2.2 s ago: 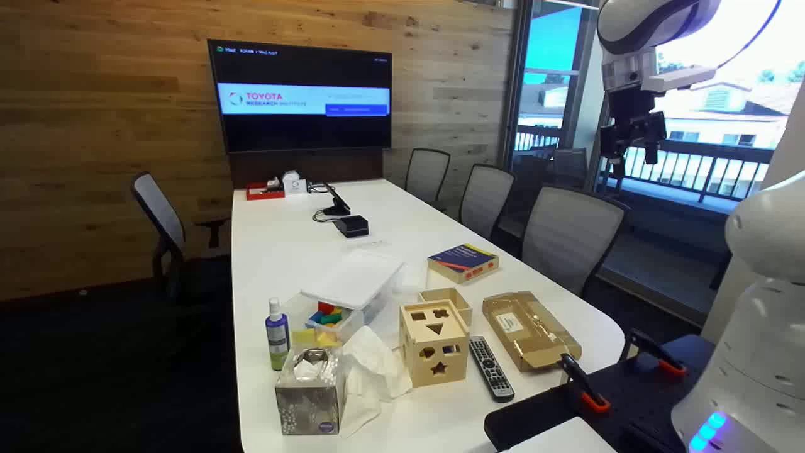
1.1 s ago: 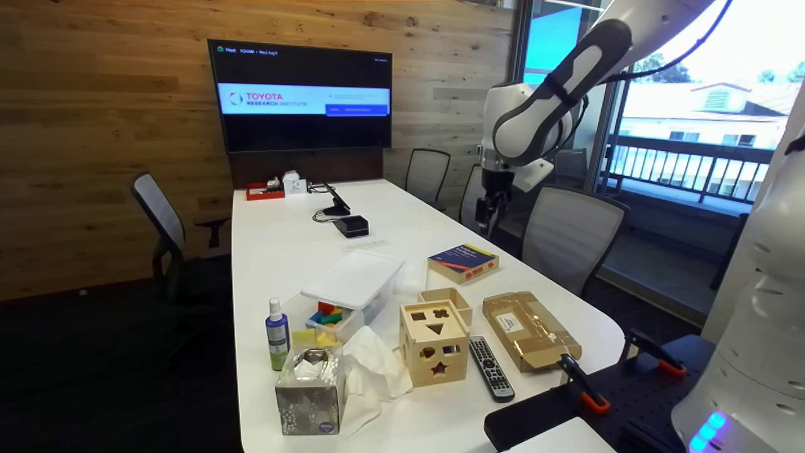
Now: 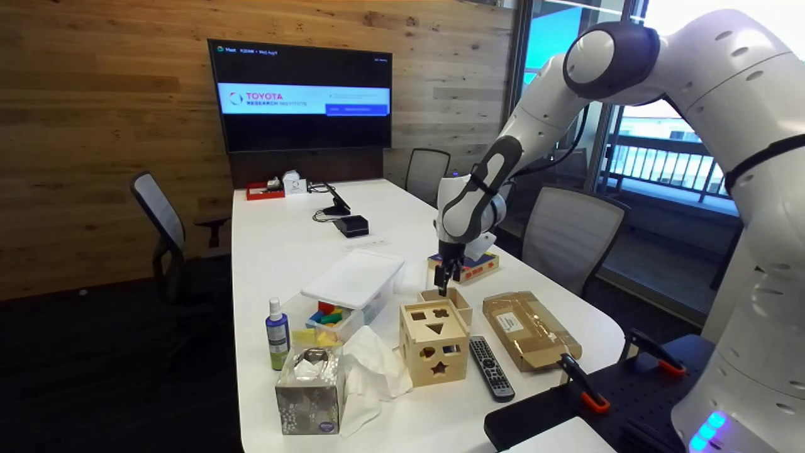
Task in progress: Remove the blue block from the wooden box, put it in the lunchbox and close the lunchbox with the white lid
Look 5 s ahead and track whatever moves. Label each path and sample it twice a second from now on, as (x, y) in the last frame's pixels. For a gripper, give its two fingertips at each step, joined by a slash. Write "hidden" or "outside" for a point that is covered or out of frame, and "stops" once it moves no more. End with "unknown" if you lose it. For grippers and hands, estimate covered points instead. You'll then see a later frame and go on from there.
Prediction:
gripper: (456, 280)/(443, 294) (449, 295)/(438, 309) (448, 297)/(435, 310) (445, 293)/(433, 302) (449, 292)/(438, 299) (448, 300)/(437, 309) (449, 301)/(437, 311) (456, 295)/(443, 303) (455, 297)/(441, 304) (451, 302)/(438, 311) (456, 302)/(443, 312)

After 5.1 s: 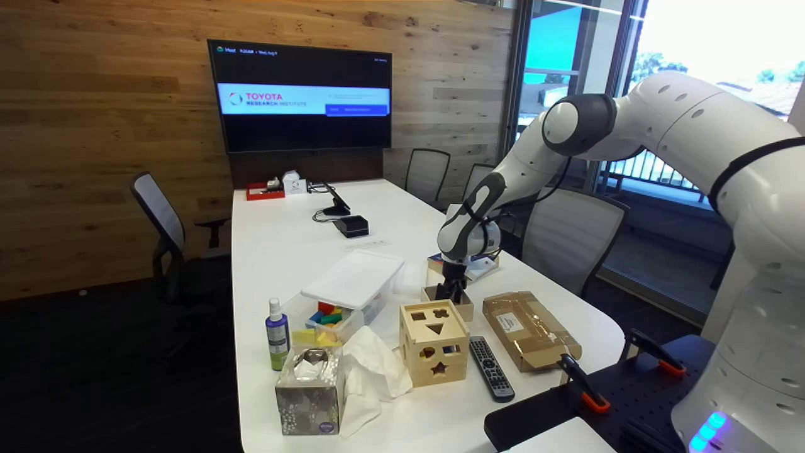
blue block: hidden hidden hidden (439, 297) (434, 278) (410, 265) (375, 272) (357, 287) (340, 300) (336, 304) hidden
gripper: (456, 302)/(443, 313) (452, 307)/(445, 313) (451, 309)/(447, 313) (449, 300)/(444, 304) (442, 278)/(438, 282) (418, 262)/(416, 266) (380, 268)/(381, 274) (354, 283)/(358, 289) (343, 294)/(347, 300) (338, 296)/(344, 301) (335, 289)/(348, 302)

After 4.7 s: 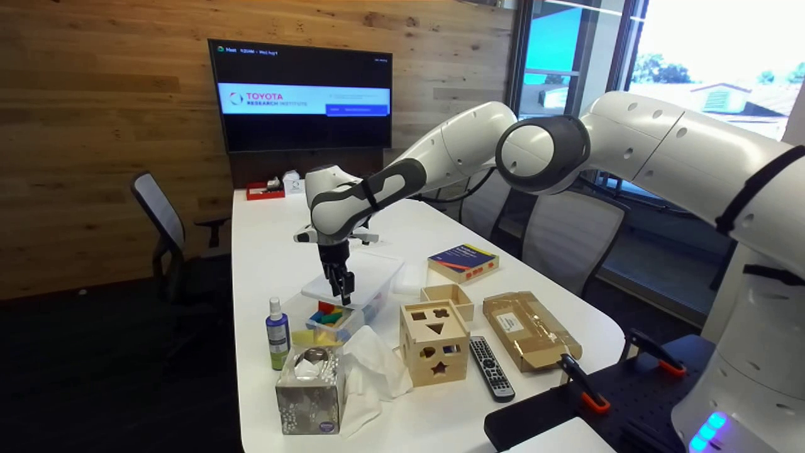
white lid: (353, 278) (353, 278) (353, 278) (354, 278) (352, 281) (347, 284) (344, 288) stops
gripper: (337, 295)/(346, 303) (336, 284)/(350, 298) (341, 286)/(357, 299) (336, 285)/(354, 298) (332, 293)/(352, 304) (327, 298)/(348, 308) (322, 302)/(344, 311) (321, 306)/(344, 314) (320, 310)/(343, 317) (320, 309)/(342, 317) (324, 302)/(344, 311)

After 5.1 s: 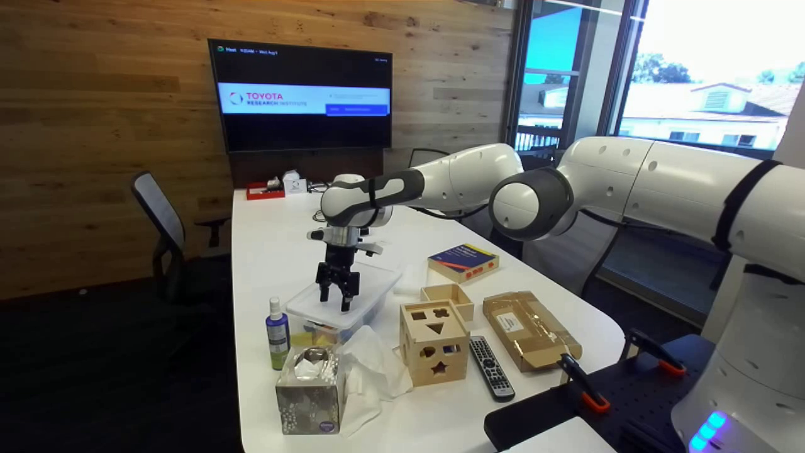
gripper: (324, 301)/(344, 310) (333, 278)/(348, 290) (378, 254)/(386, 268) (409, 247)/(410, 261) (410, 255)/(410, 270) (405, 265)/(405, 279) (399, 268)/(399, 282) (395, 272)/(397, 286) (389, 276)/(393, 290) (384, 276)/(390, 290) (390, 272)/(395, 286)

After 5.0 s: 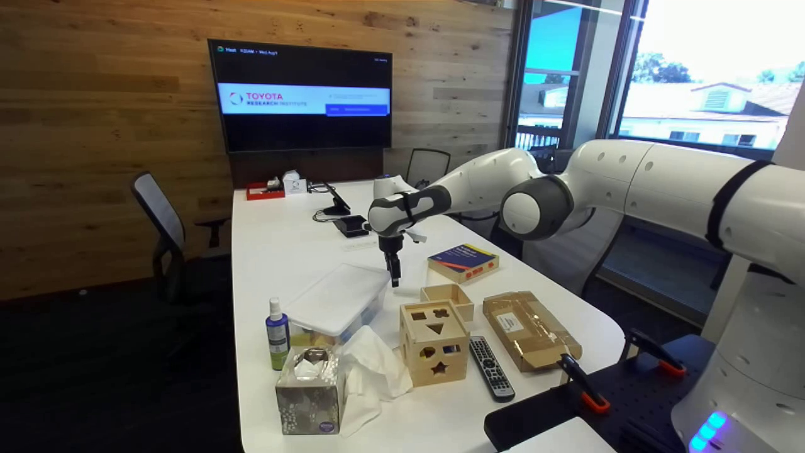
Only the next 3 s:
gripper: (390, 272)/(395, 286) (373, 262)/(380, 276) (337, 279)/(352, 292) (327, 302)/(347, 313) (332, 310)/(353, 321) (334, 309)/(355, 319) (341, 282)/(359, 293)

